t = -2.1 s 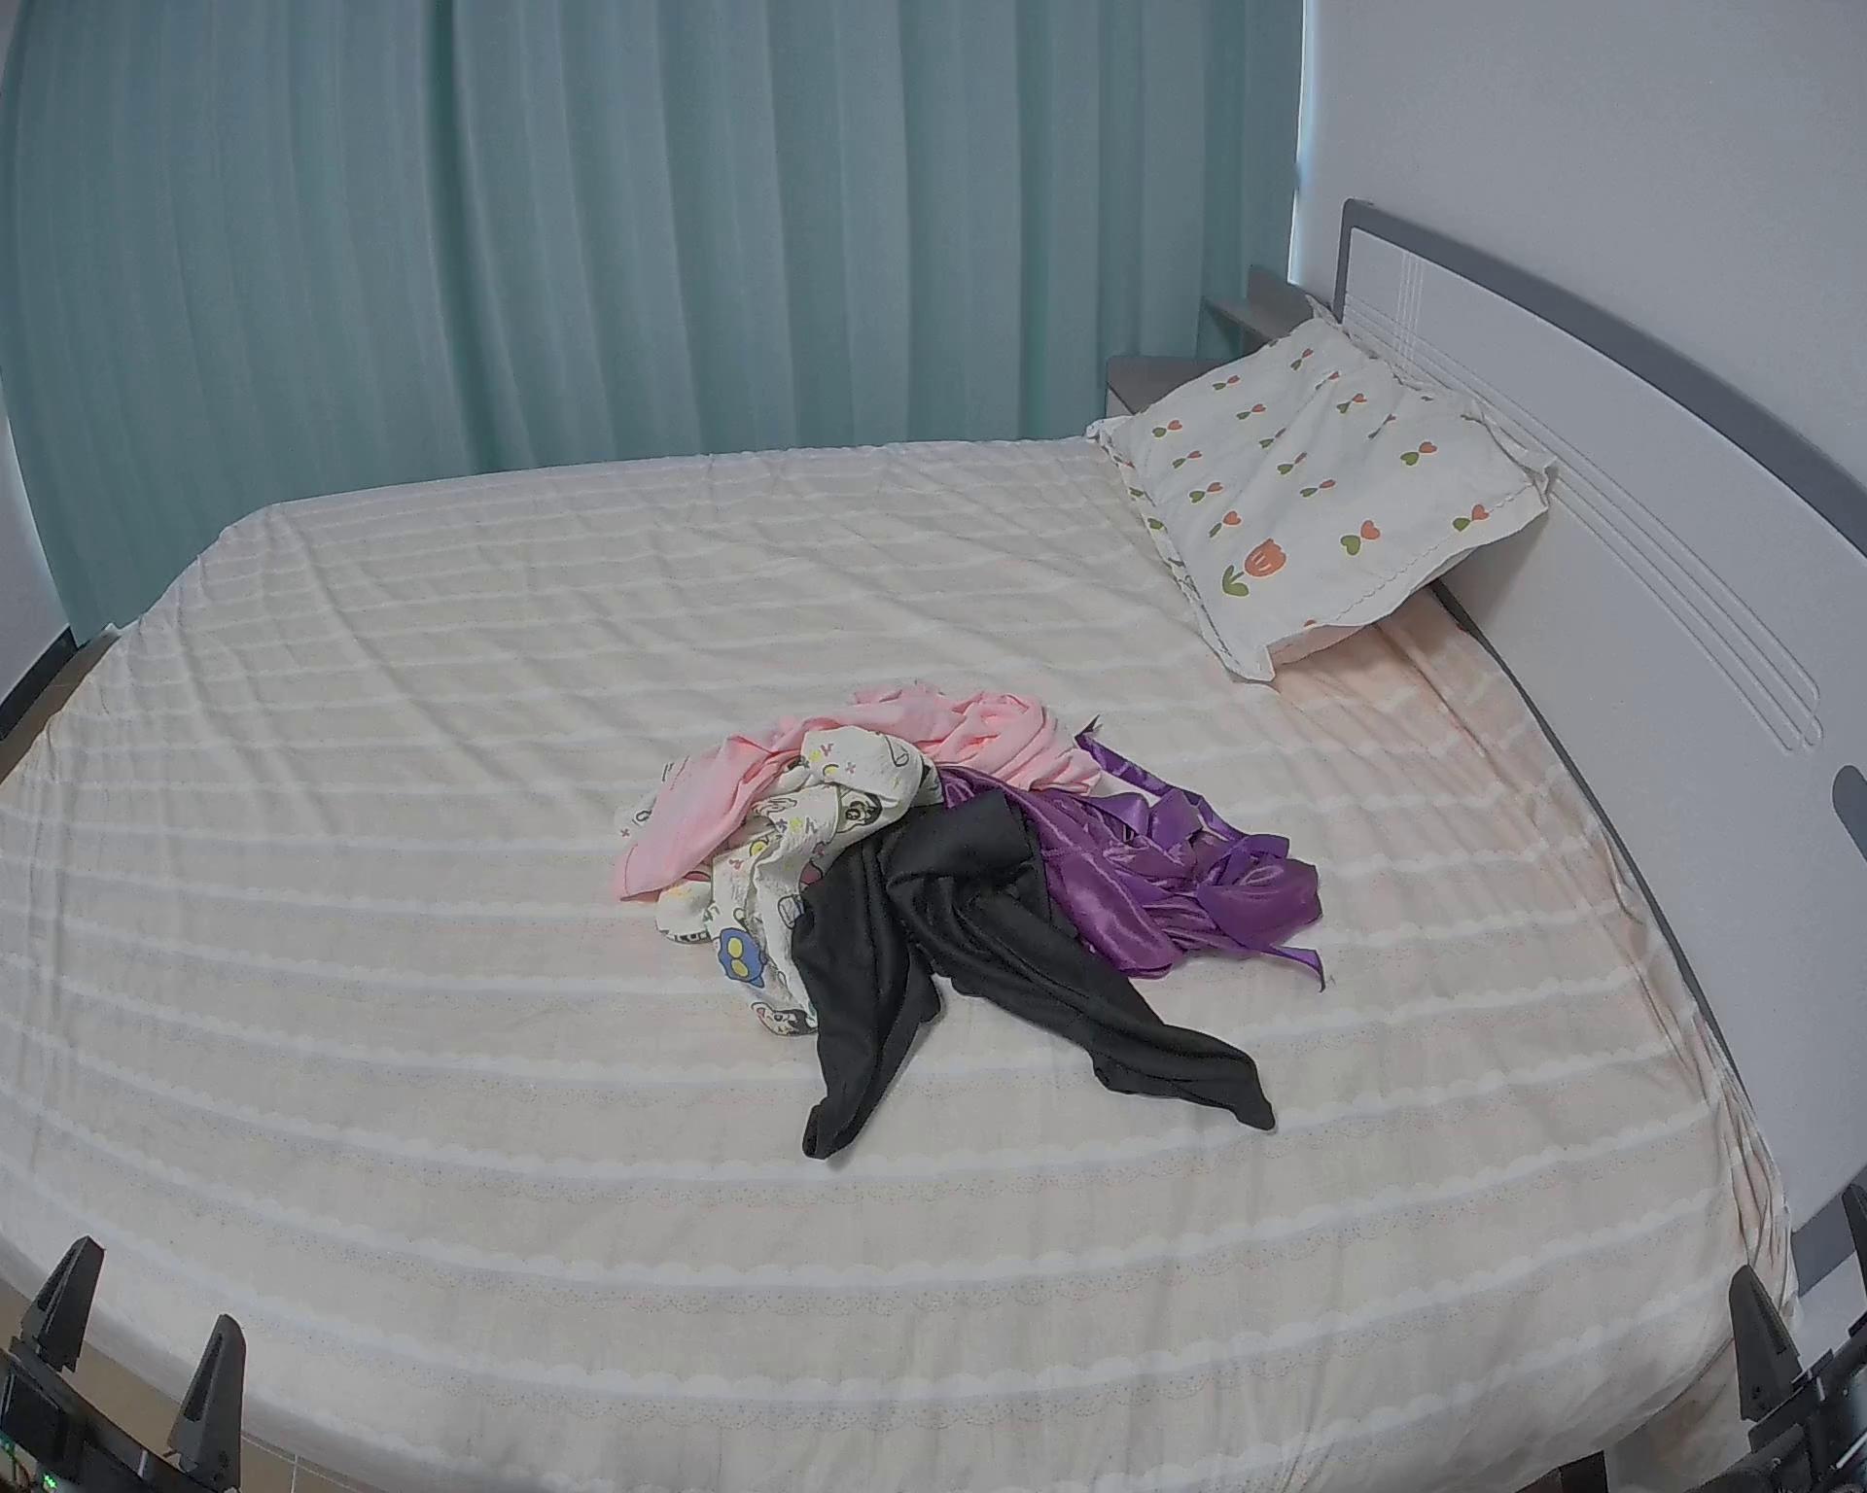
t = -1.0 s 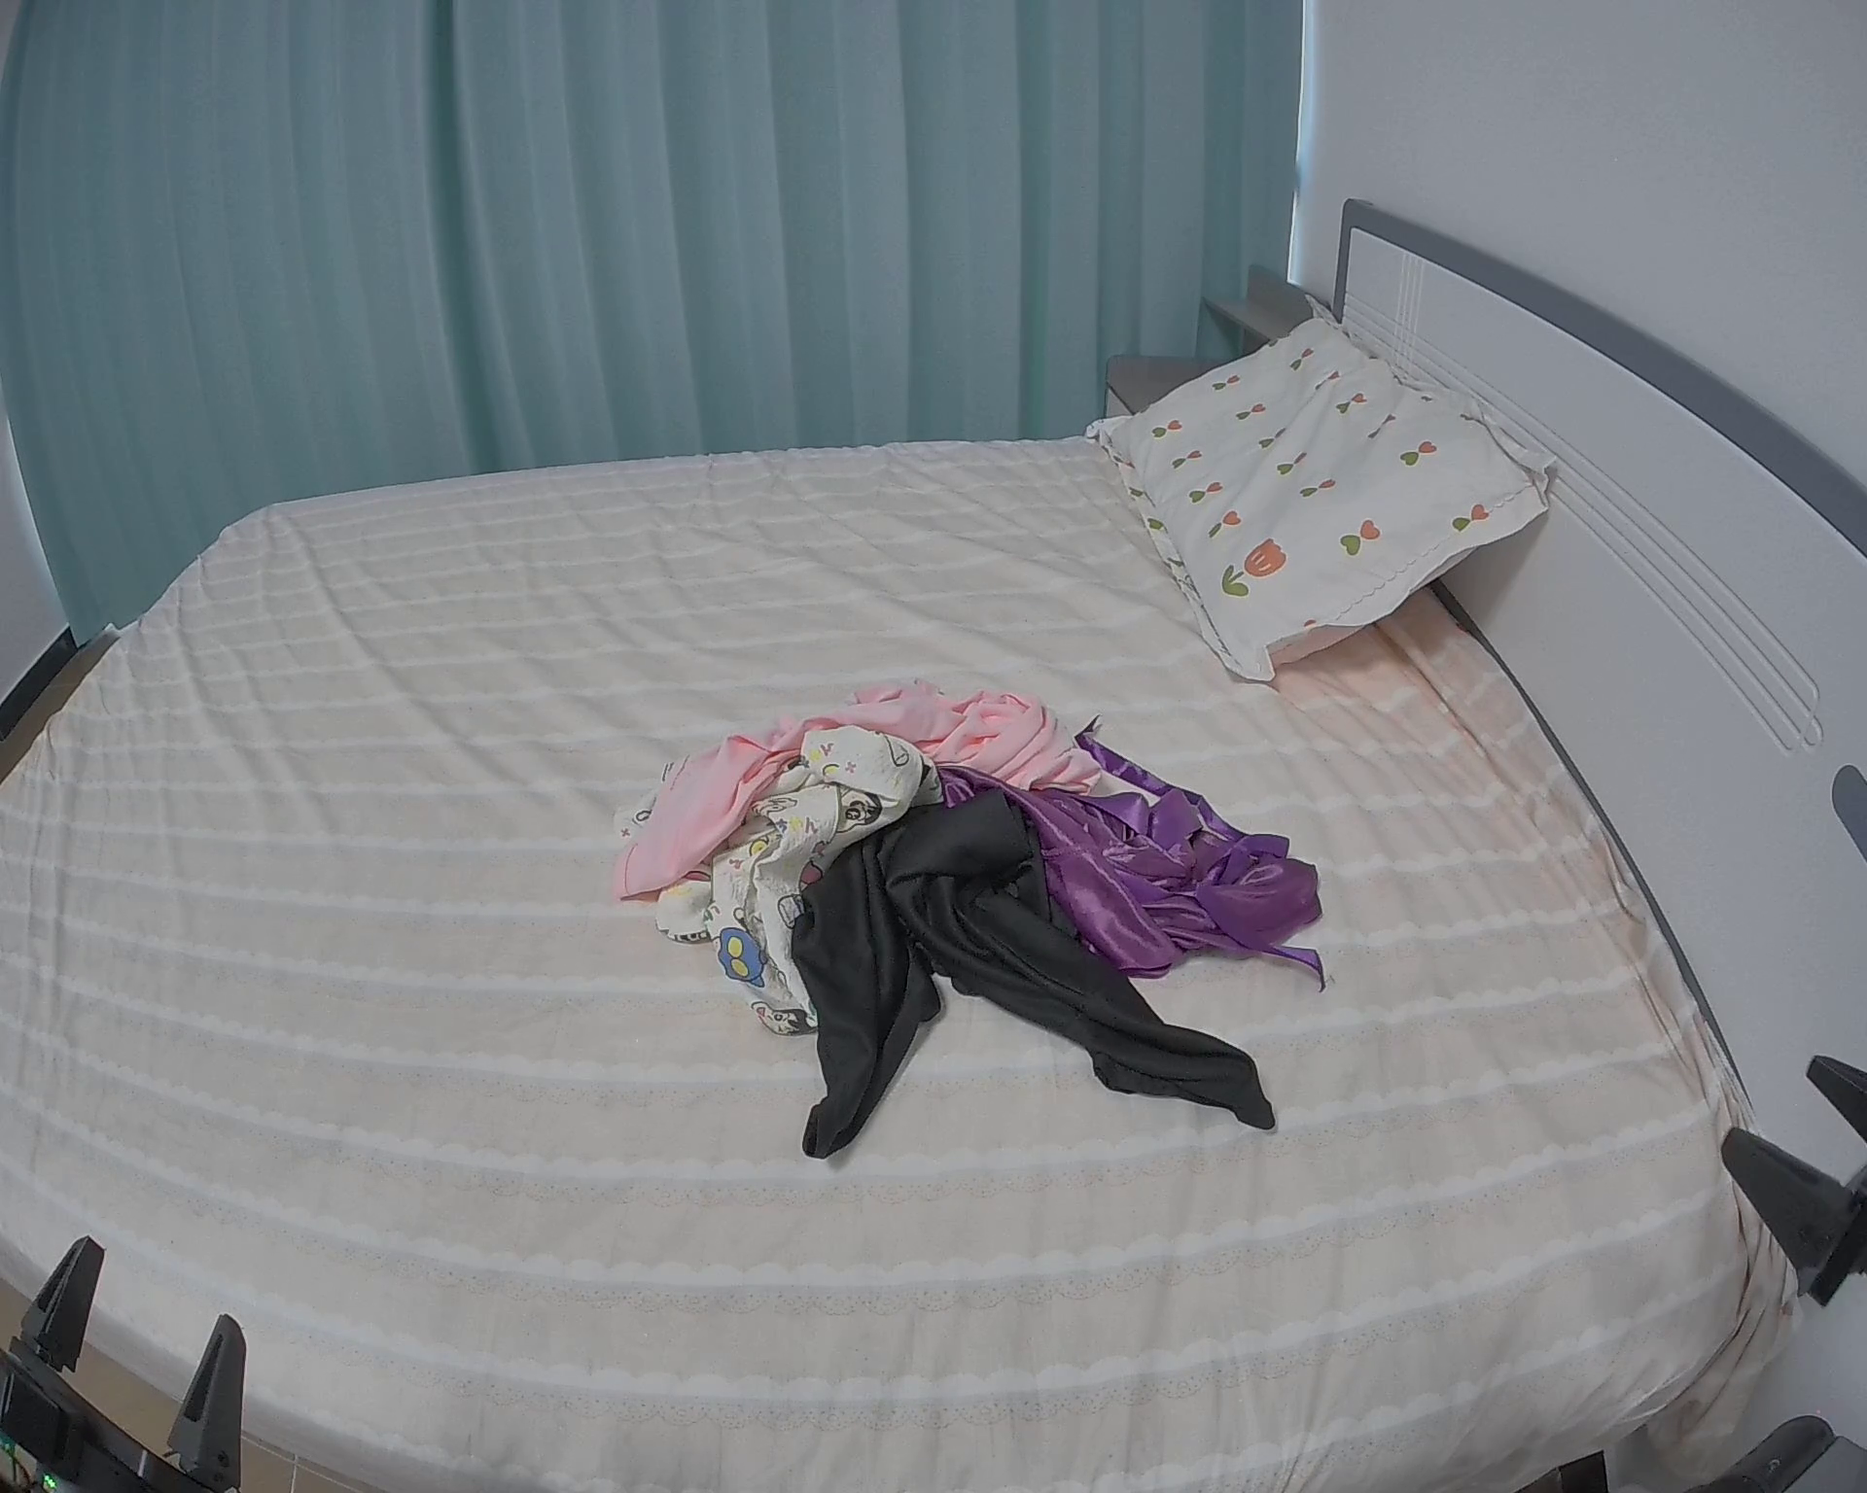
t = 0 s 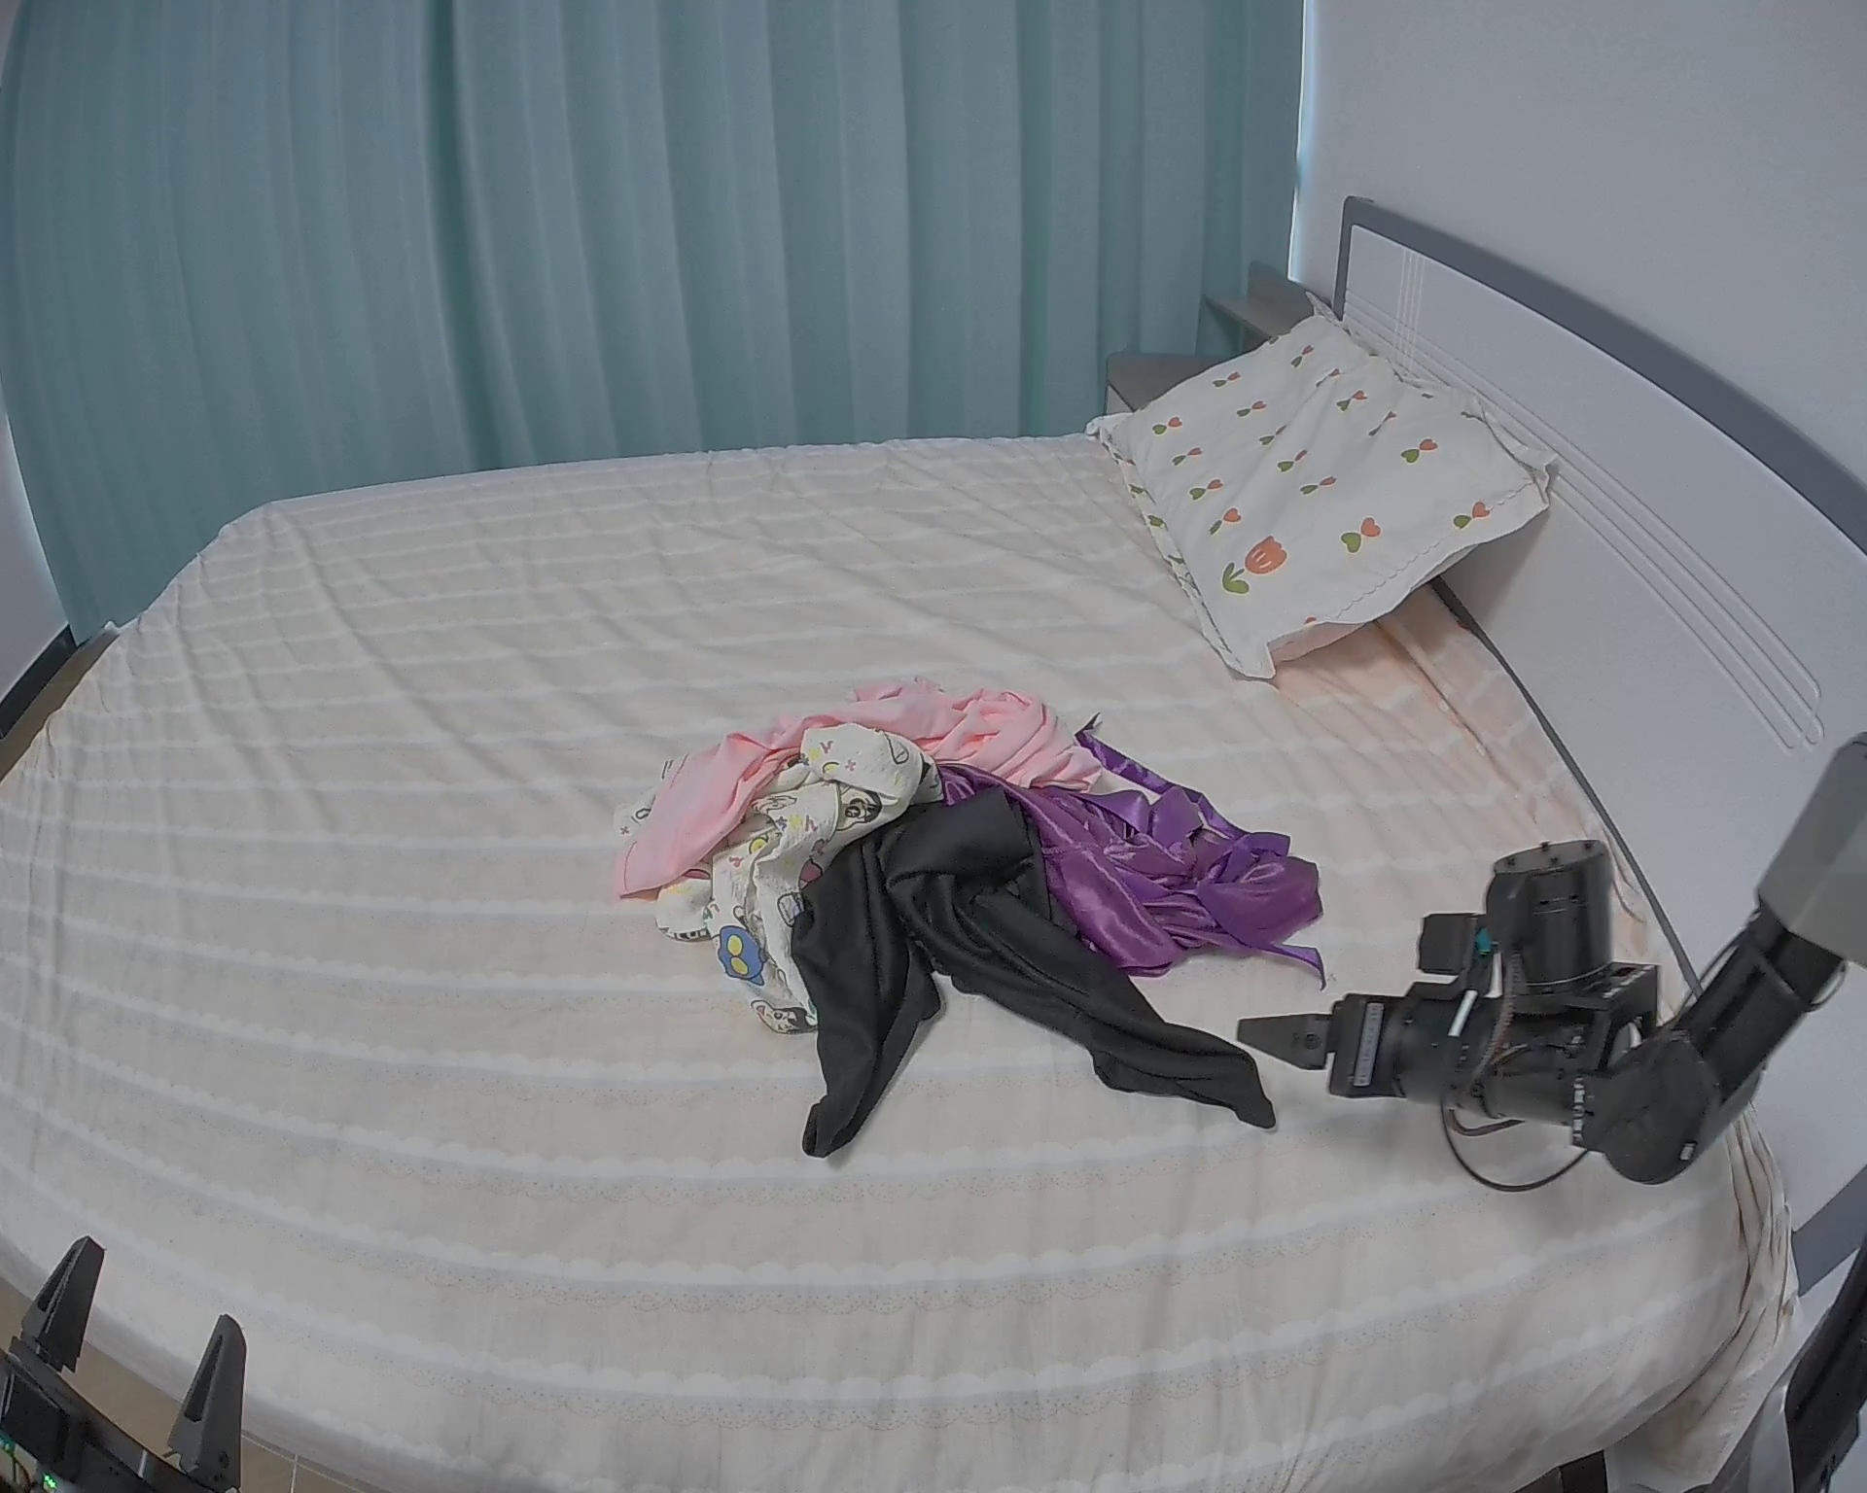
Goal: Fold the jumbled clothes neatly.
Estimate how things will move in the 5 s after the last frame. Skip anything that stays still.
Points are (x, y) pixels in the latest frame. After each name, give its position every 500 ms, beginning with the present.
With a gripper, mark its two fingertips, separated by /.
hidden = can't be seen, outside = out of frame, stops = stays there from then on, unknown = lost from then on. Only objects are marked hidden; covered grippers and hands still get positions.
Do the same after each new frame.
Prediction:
black T-shirt: (974, 951) (974, 951) (971, 951) (999, 983) (1046, 1023) (1081, 1037) (1093, 1042) (1100, 1060) (1103, 1073) (1103, 1067) (1103, 1045)
robot's left gripper: (94, 1244)/(226, 1318) (94, 1244)/(226, 1318) (95, 1244)/(227, 1319) (97, 1244)/(232, 1323) (17, 1131)/(134, 1237) (254, 1057)/(385, 1169) (542, 1055)/(684, 1127) (746, 1101)/(877, 1141) (769, 1095)/(897, 1120) (814, 1088)/(824, 1089) (764, 890)/(774, 886)
robot's right gripper: (1248, 1024)/(1357, 1029) (1126, 1073)/(1237, 1074) (1168, 1049)/(1178, 1050) (1202, 1078)/(1207, 1079) (1295, 1046)/(1298, 1049) (1361, 1004)/(1361, 1006) (1395, 999)/(1394, 1002) (1405, 1043)/(1405, 1046) (1396, 1071)/(1397, 1074) (1391, 1076)/(1391, 1079) (1464, 912)/(1462, 915)

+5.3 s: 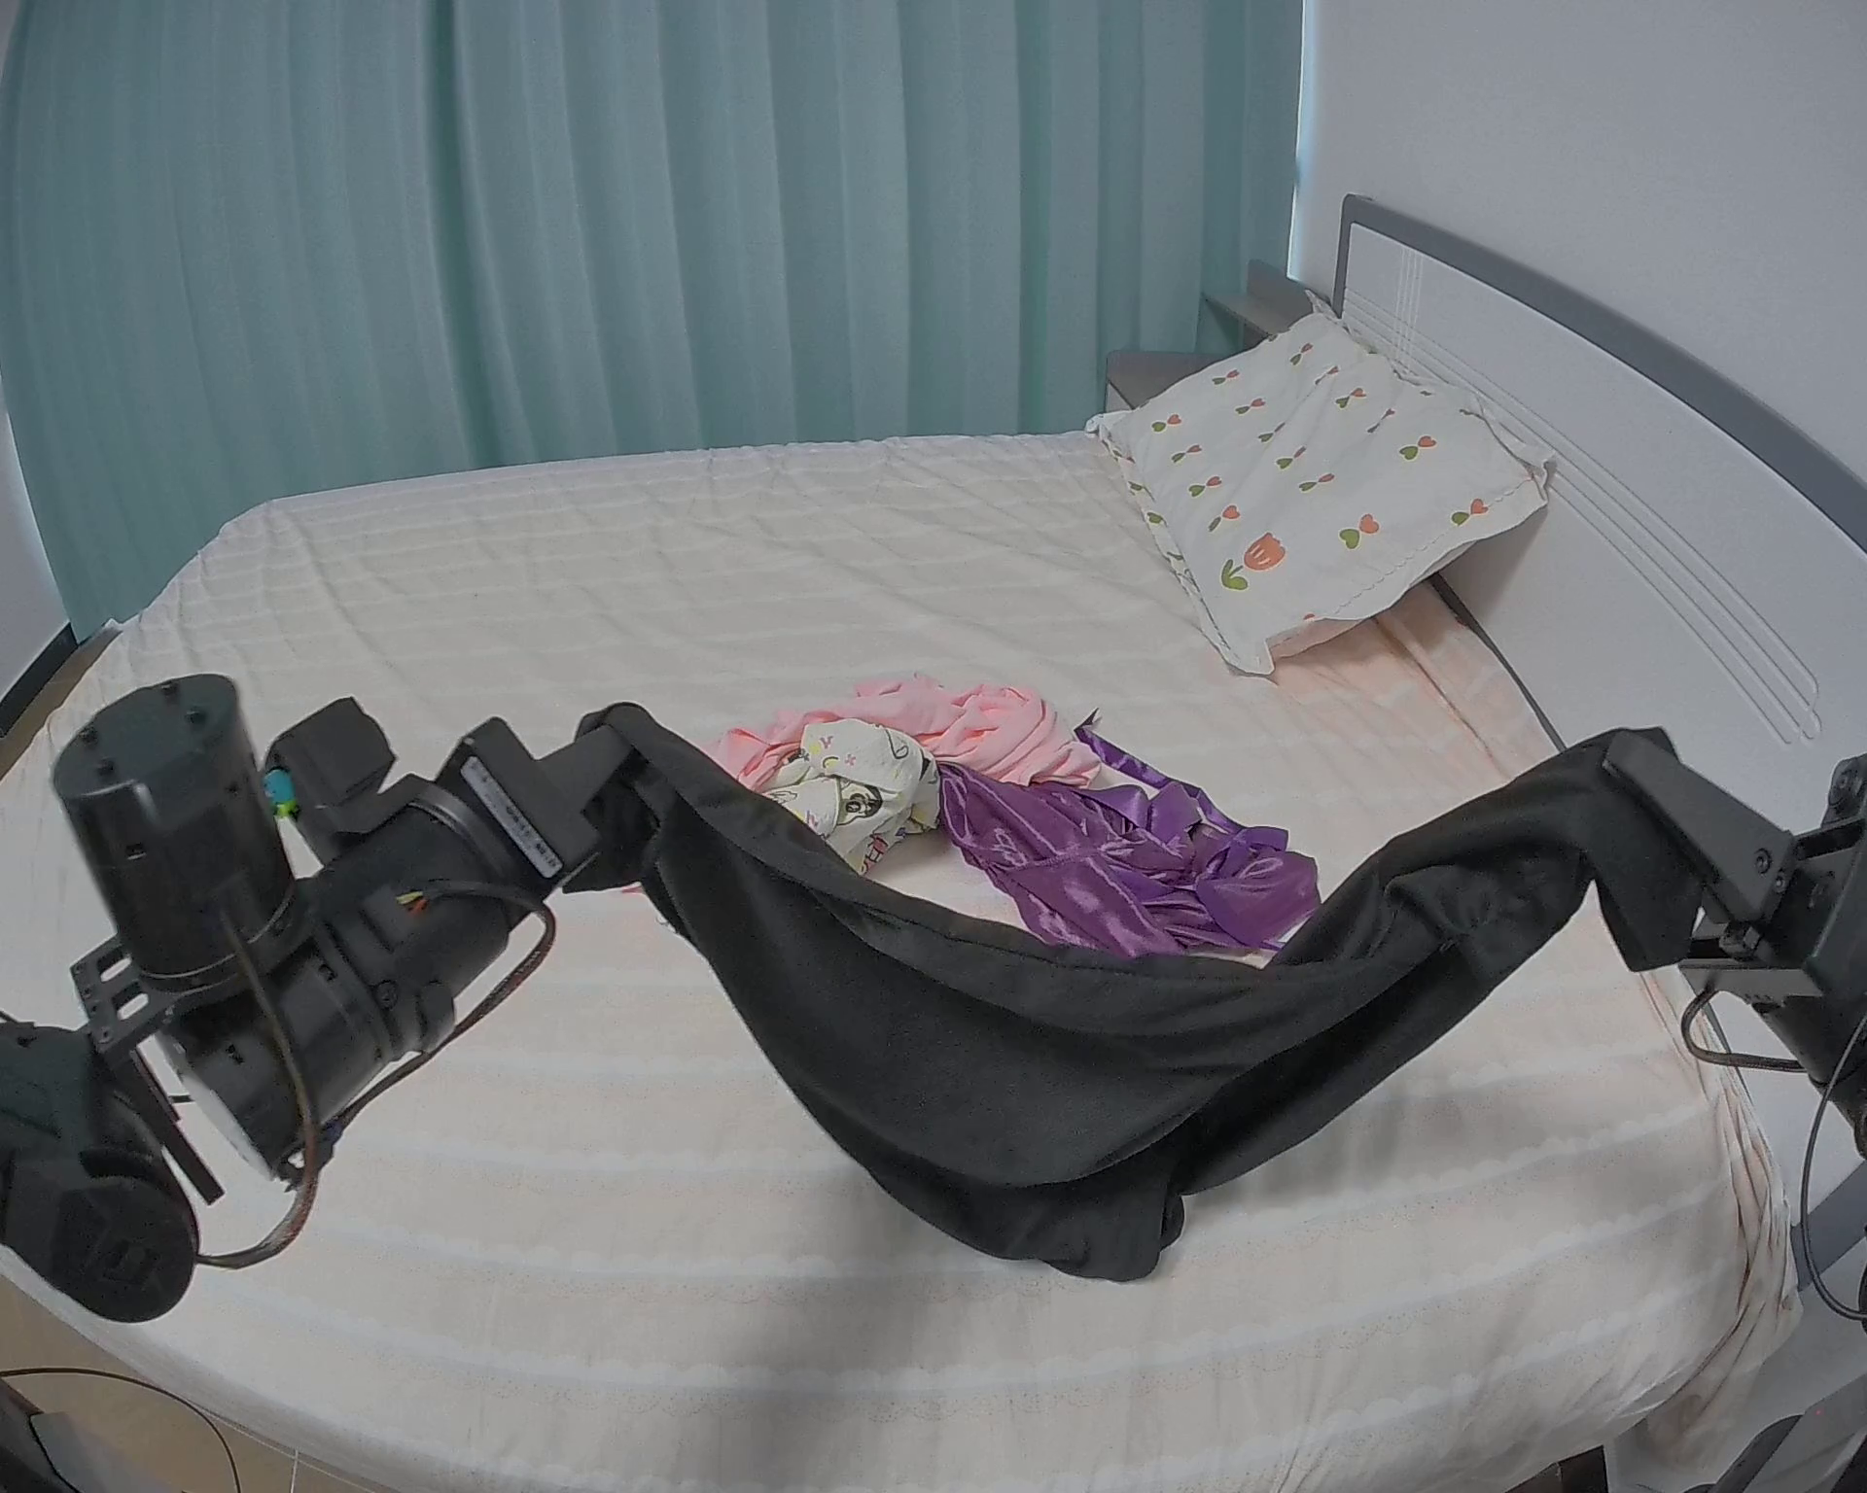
black T-shirt: (1103, 1032) (1085, 1137) (1088, 1163) (1081, 1146) (1075, 1129) (1074, 1130) (1081, 1131) (1087, 1134) (1095, 1136) (1099, 1142) (1111, 1150)
robot's left gripper: (616, 749)/(624, 740) (688, 930)/(697, 924) (749, 1049)/(758, 1043) (746, 1054)/(755, 1048) (734, 1039)/(742, 1032) (732, 1038)/(741, 1032) (720, 1040)/(729, 1034) stops
robot's right gripper: (1622, 743)/(1617, 747) (1457, 863)/(1454, 868) (1377, 973)/(1376, 976) (1353, 999)/(1352, 1003) (1364, 981)/(1363, 985) (1367, 976)/(1365, 980) (1373, 971)/(1371, 975) (1366, 983)/(1365, 987) stops

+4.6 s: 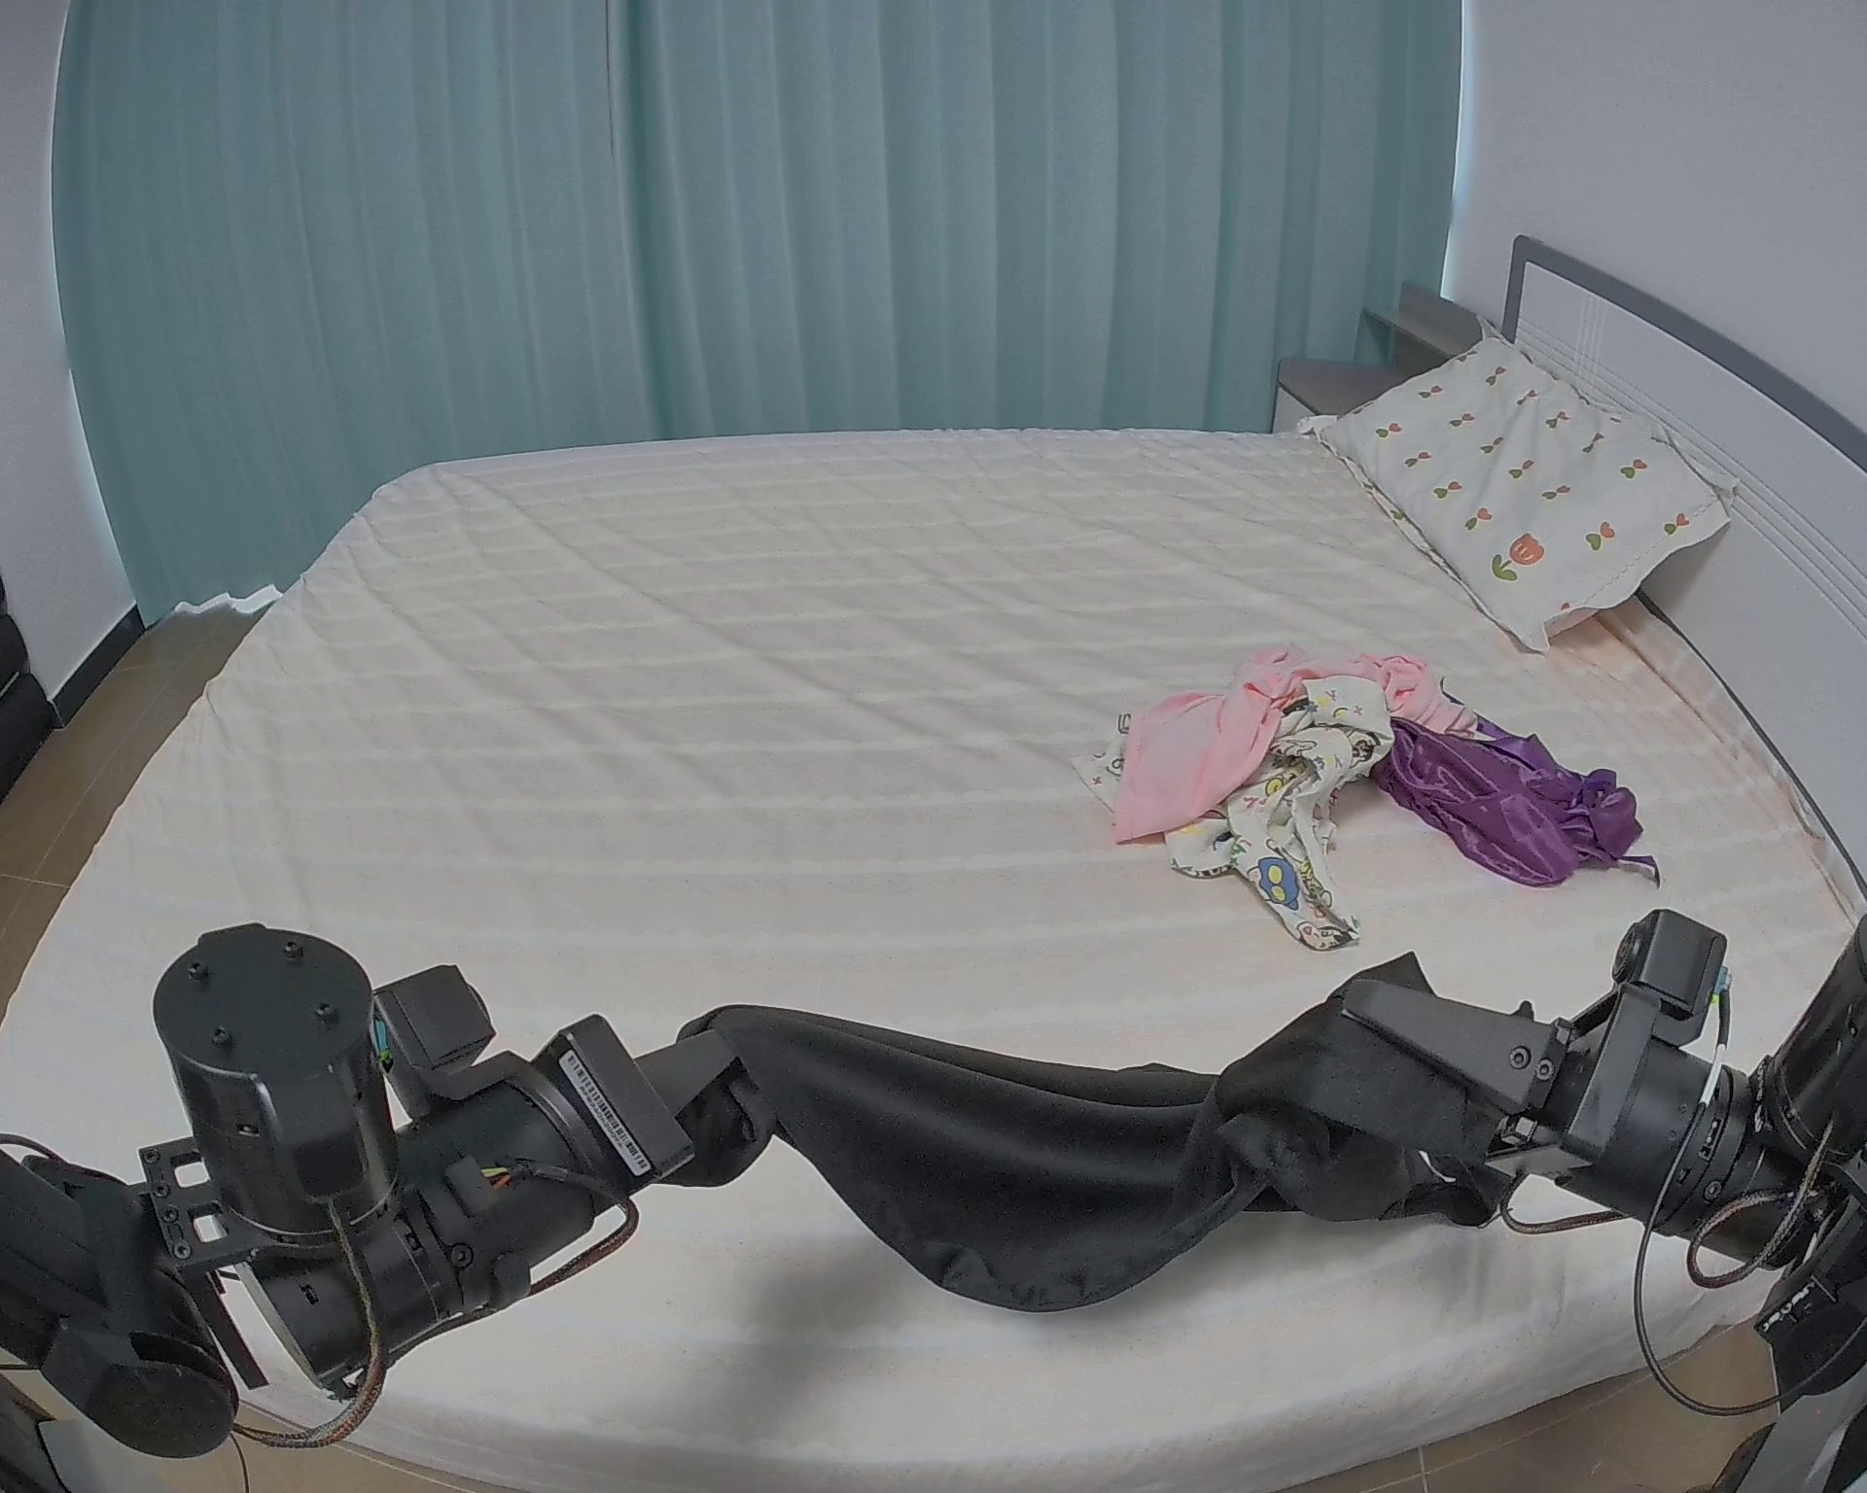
black T-shirt: (1100, 1143) (1114, 1152) (1138, 1161) (1129, 1164) (1133, 1169) (1149, 1147) (1136, 1040) (1082, 945) (1079, 1061) (1068, 1149) (1059, 1169)
robot's left gripper: (719, 1048)/(728, 1041) (716, 1052)/(724, 1046) (733, 1074)/(742, 1068) (742, 1103)/(751, 1097) (710, 1132)/(719, 1128) (526, 887)/(530, 877) (513, 728)/(519, 715) (602, 715)/(609, 705) (690, 781)/(697, 773) (679, 882)/(747, 809) (626, 912)/(711, 819)
robot's right gripper: (1359, 992)/(1358, 996) (1358, 994)/(1357, 997) (1357, 999)/(1356, 1003) (1376, 1060)/(1374, 1062) (1541, 1061)/(1532, 1061) outside (1659, 265)/(1655, 275) (1465, 364)/(1464, 372) (1347, 531)/(1349, 537) (1245, 576)/(1296, 640) (1265, 685)/(1342, 759)

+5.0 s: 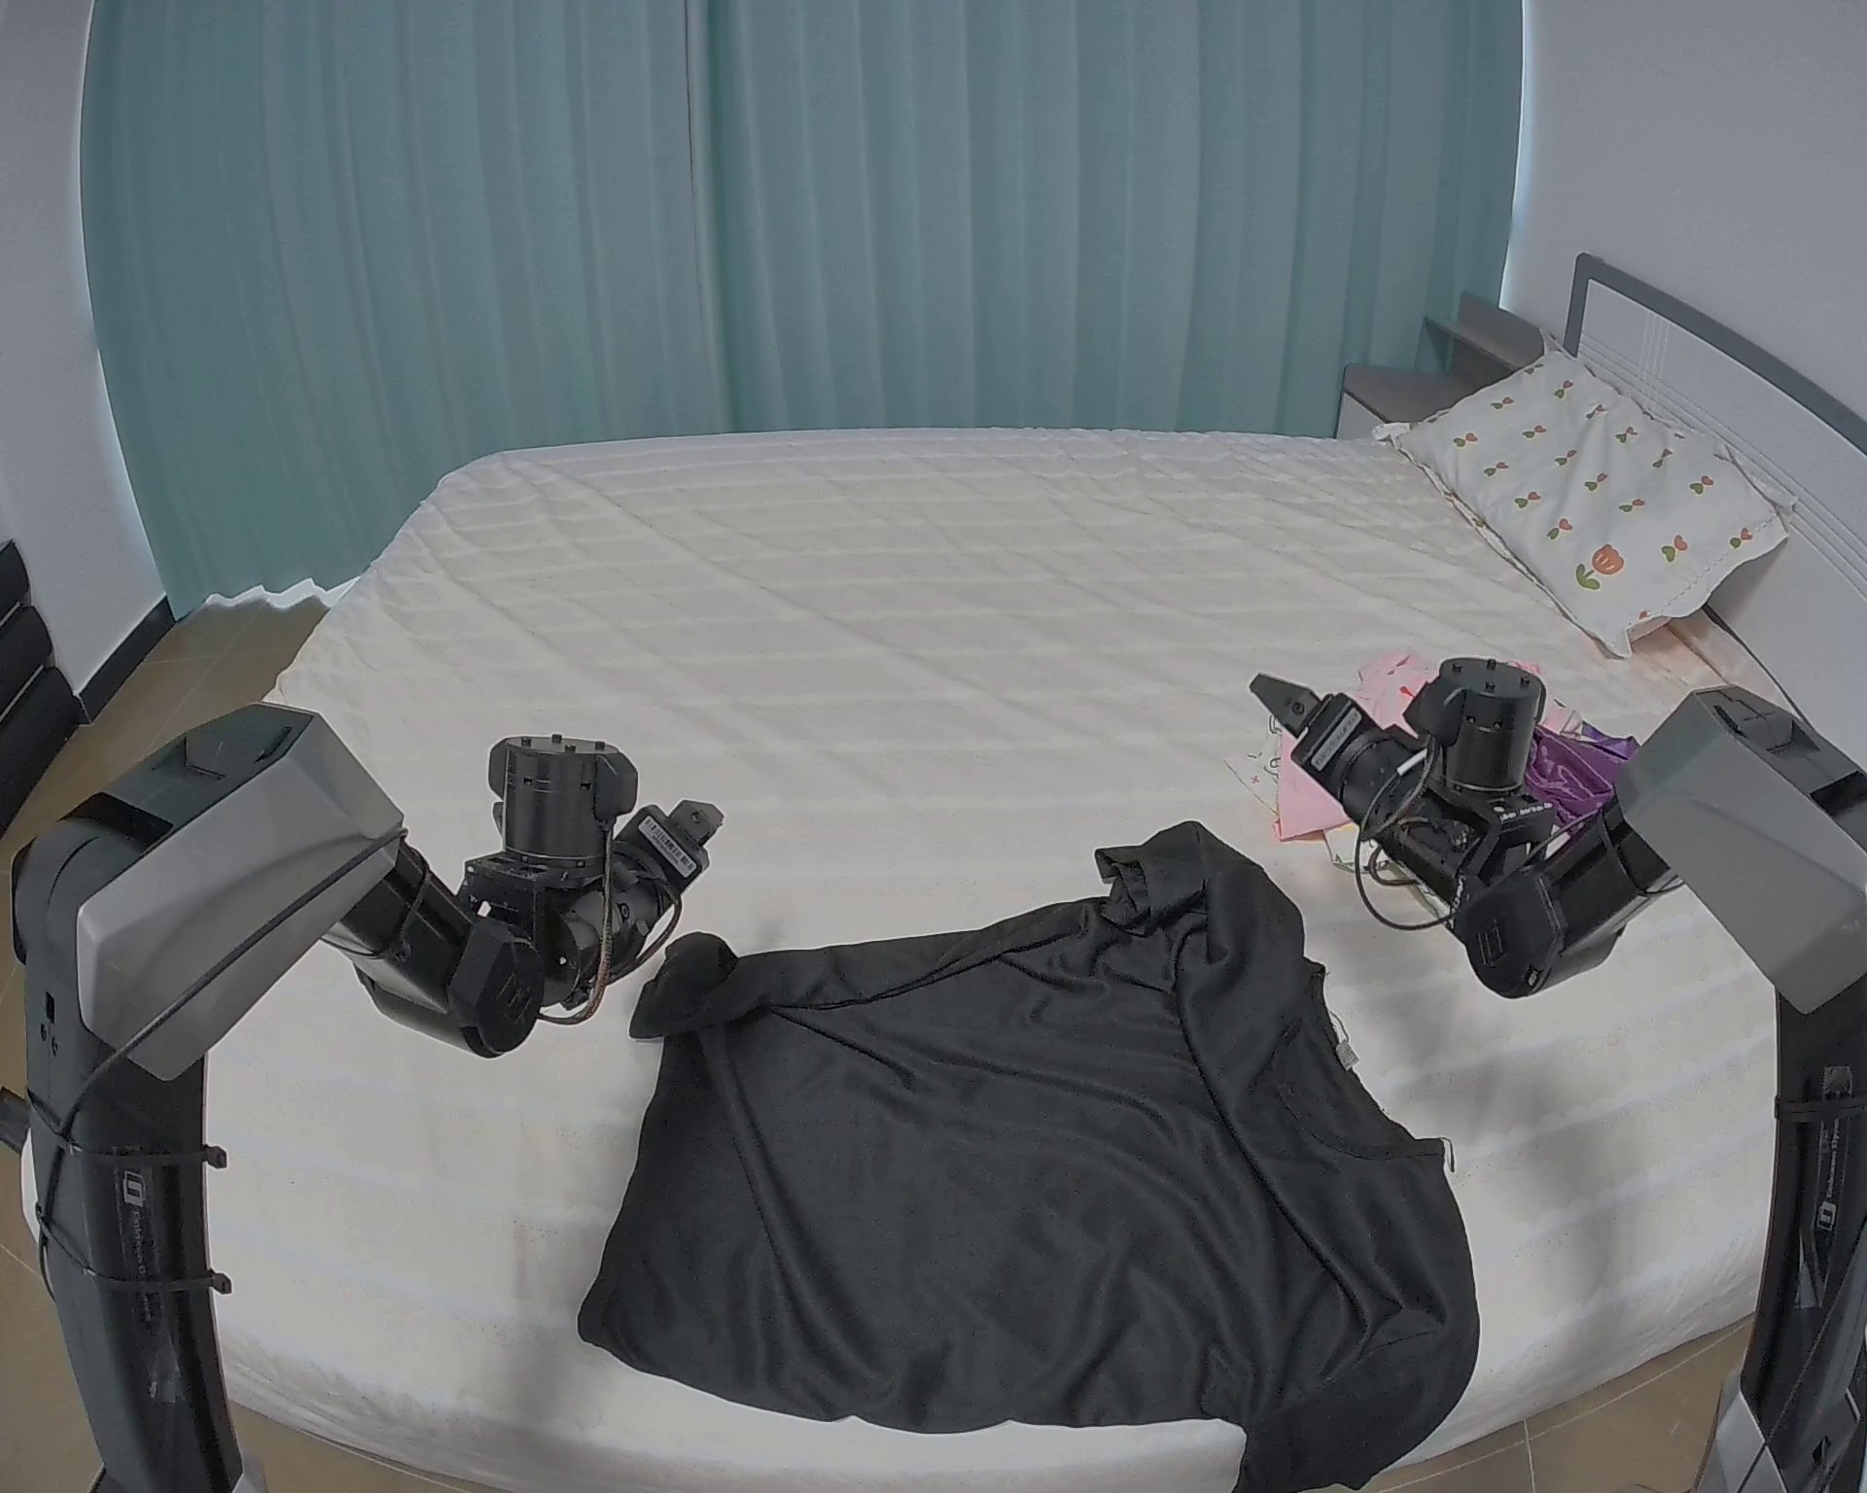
black T-shirt: (1059, 1169) (1059, 1169) (1059, 1169) (1061, 1168) (1071, 1155) (1085, 1123) (1082, 1126) (1082, 1126) (1075, 1133) stops
robot's left gripper: (626, 912)/(711, 819) (587, 1076)/(679, 985) (586, 1146)/(668, 1045) (582, 1157)/(665, 1057) (581, 1191)/(667, 1096) (571, 1239)/(671, 1163) (601, 1286)/(712, 1223) (651, 1319)/(692, 1305) (617, 1383)/(624, 1382) (600, 1364)/(608, 1362) (605, 1367)/(613, 1365)
robot's right gripper: (1265, 685)/(1342, 759) (1313, 880)/(1387, 943) (1312, 1018)/(1384, 1066) (1354, 1047)/(1358, 1050) (1440, 938)/(1443, 941) (1440, 892)/(1461, 909) (1459, 920)/(1519, 979) (1475, 1024)/(1537, 1085) (1428, 1226)/(1511, 1252) (1418, 1258)/(1505, 1278) (1442, 1294)/(1449, 1295)

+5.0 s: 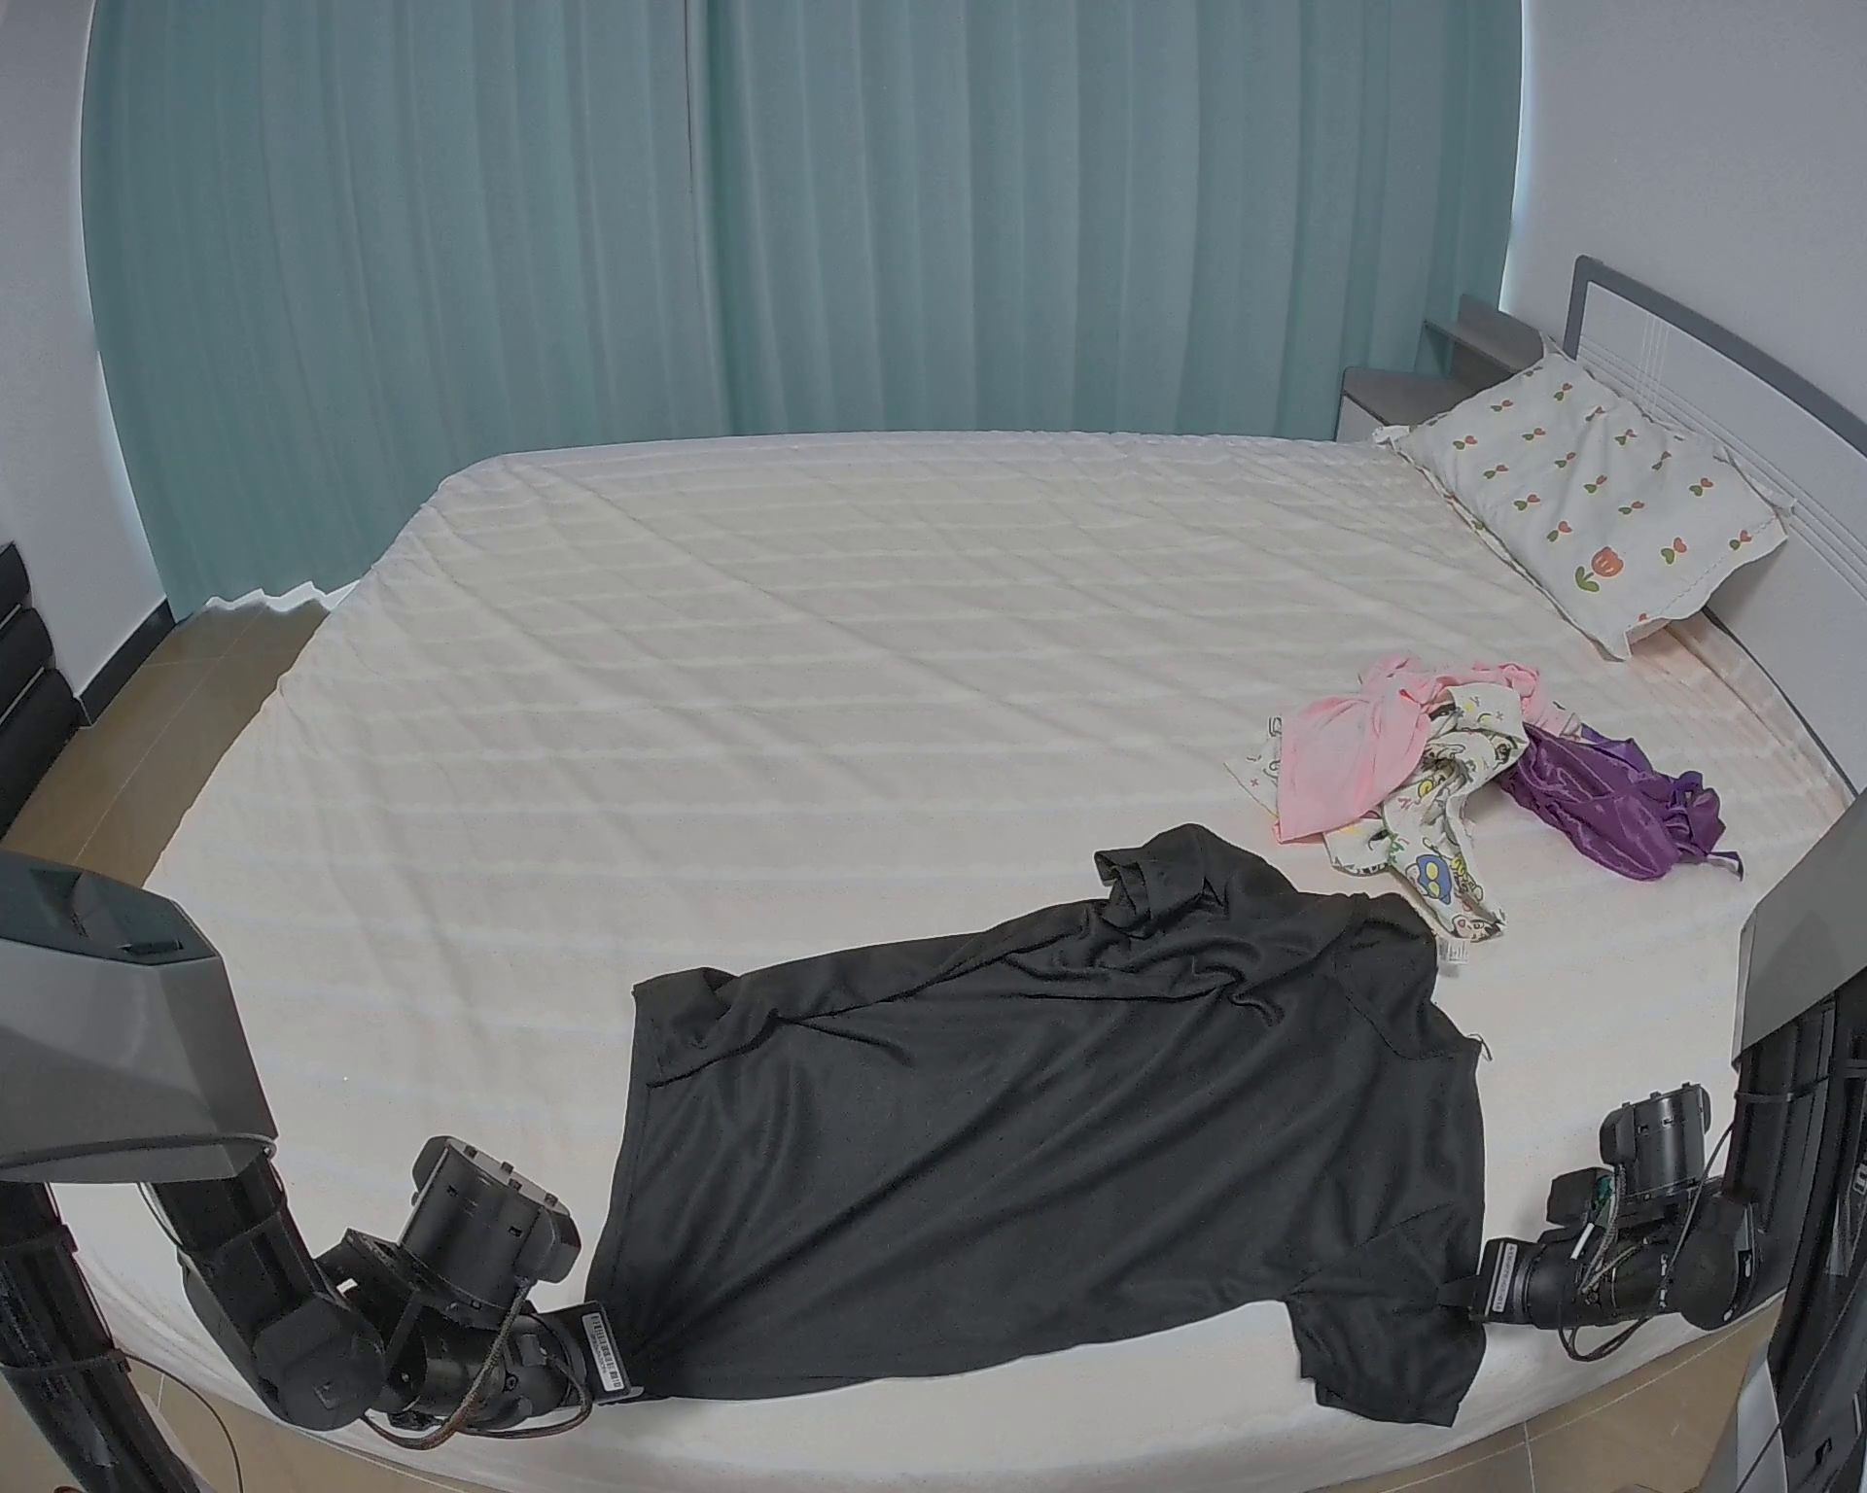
black T-shirt: (1065, 1140) (1077, 1178) (1074, 1207) (1069, 1205) (1066, 1204) (1048, 1204) (1004, 1204) (1004, 1204) (1004, 1204) (989, 1189) (981, 1176)
robot's left gripper: (605, 1367)/(613, 1365) (587, 1398)/(595, 1397) (572, 1450)/(580, 1450) (505, 1437)/(648, 1436) (501, 1326)/(632, 1290) (517, 1315)/(645, 1272) (526, 1215)/(639, 1140) (558, 1125)/(661, 1046) (607, 1062)/(617, 1054) (541, 913)/(545, 908) (520, 905)/(536, 882)
robot's right gripper: (1442, 1294)/(1449, 1295) (1506, 1332)/(1511, 1331) (1523, 1351)/(1529, 1349) (1480, 1325)/(1574, 1309) (1512, 1148)/(1589, 1181) (1517, 1094)/(1591, 1136) (1476, 1083)/(1546, 1134) (1463, 1093)/(1535, 1143) stops

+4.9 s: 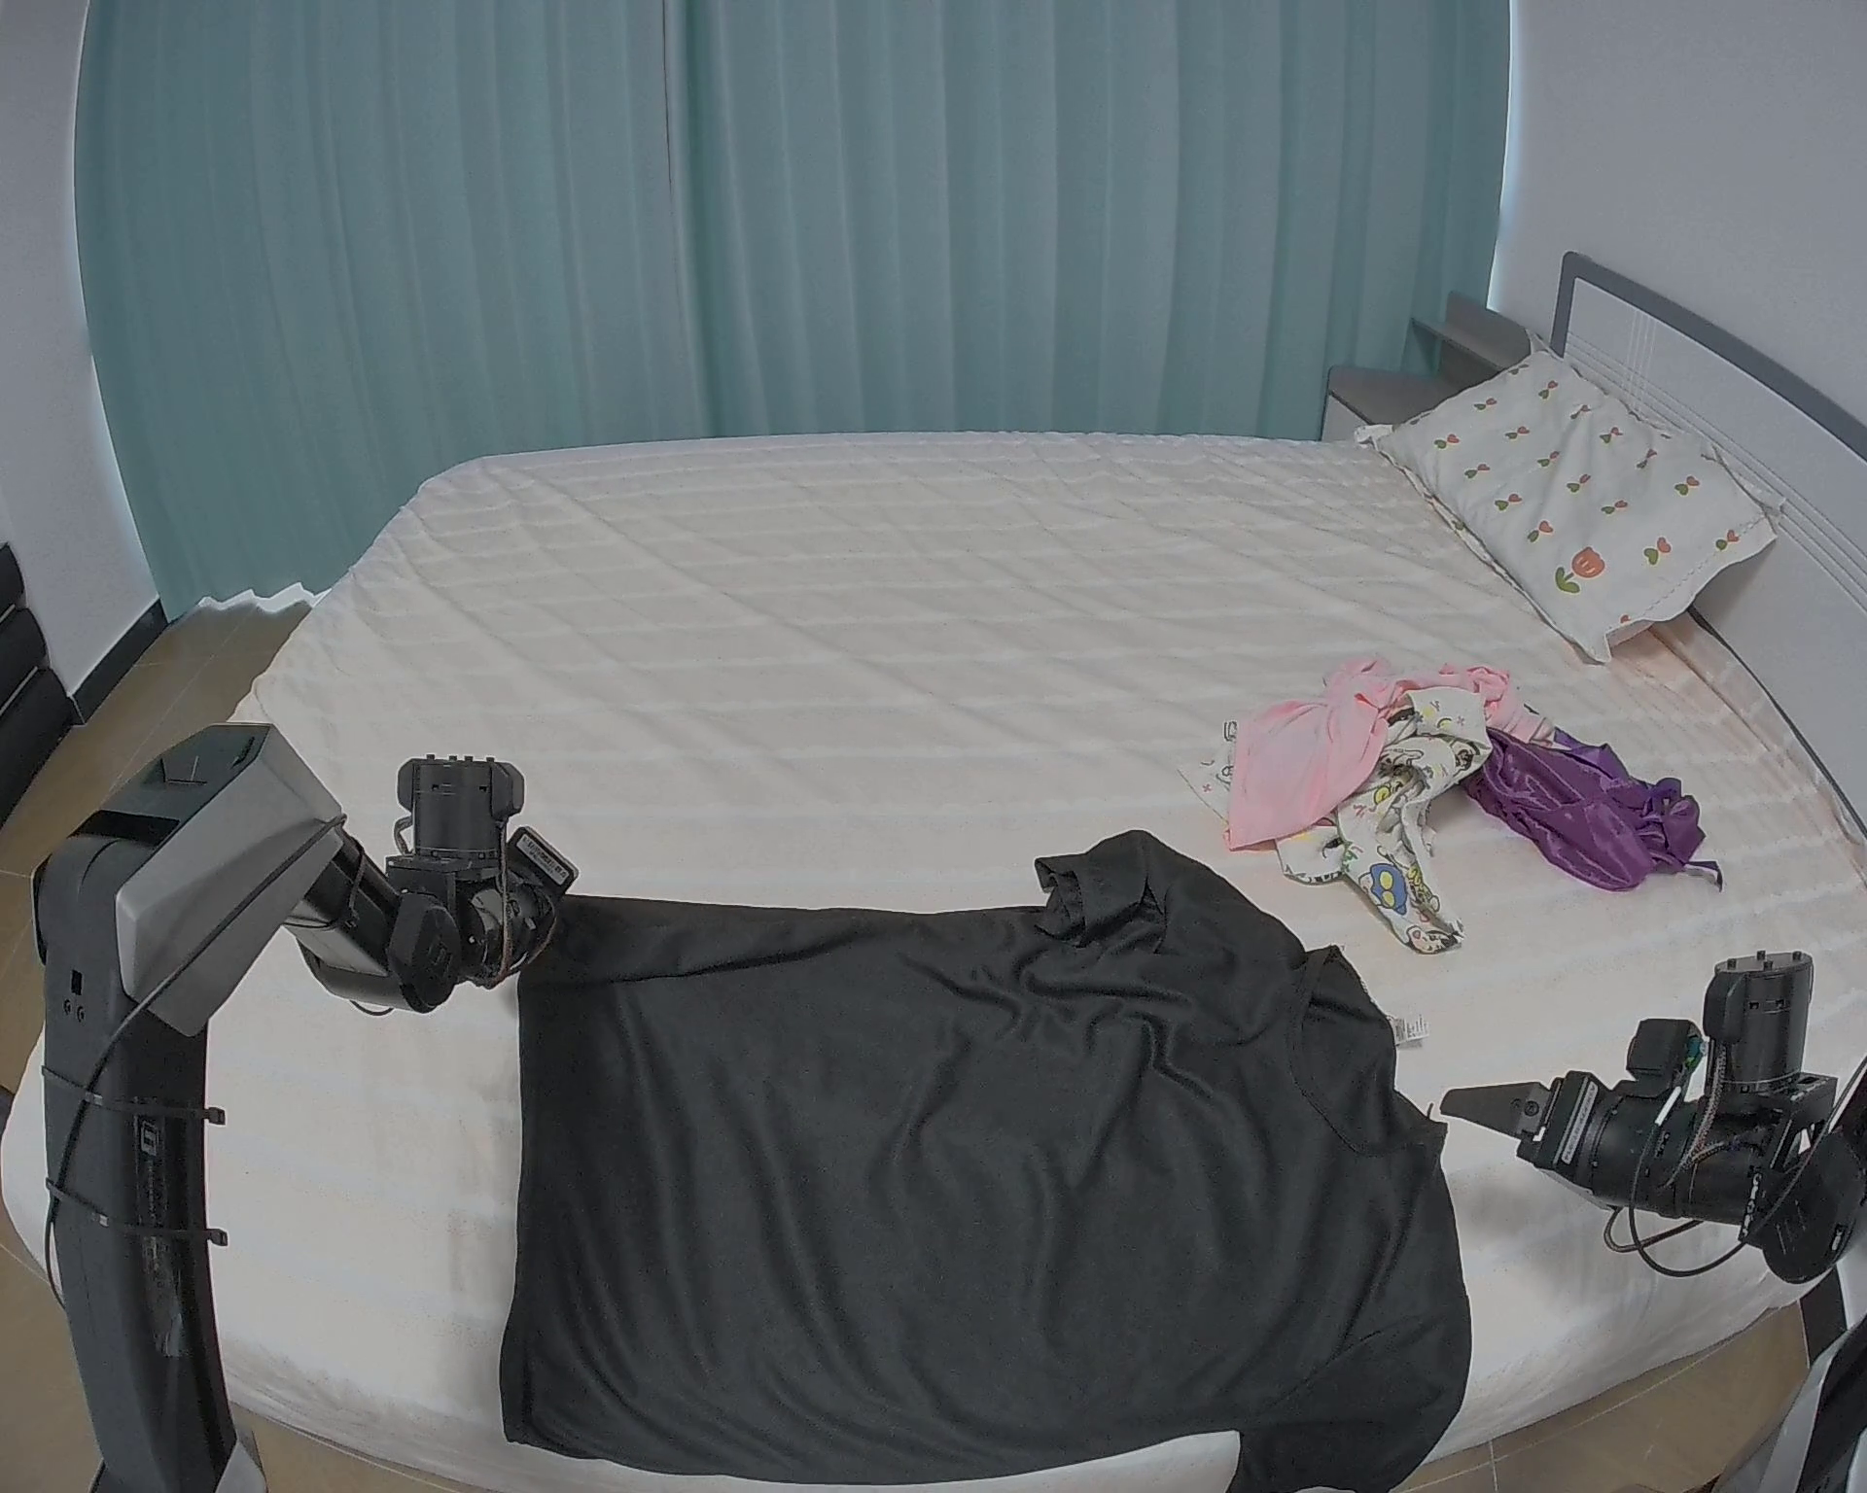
robot's left gripper: (532, 900)/(537, 893) (494, 964)/(556, 869) (505, 1049)/(559, 932) (522, 1096)/(569, 970) (527, 1115)/(574, 990) (527, 1117)/(574, 993) (528, 1126)/(576, 1003) stops
robot's right gripper: (1449, 1099)/(1522, 1146) (1408, 947)/(1472, 1024) (1210, 831)/(1294, 915) (1073, 842)/(1167, 917) (1059, 864)/(1114, 905) (1157, 780)/(1161, 784) (1144, 709)/(1204, 771) (1177, 757)/(1259, 820) (1222, 844)/(1227, 848) (1265, 825)/(1270, 829) (1242, 818)/(1321, 884)

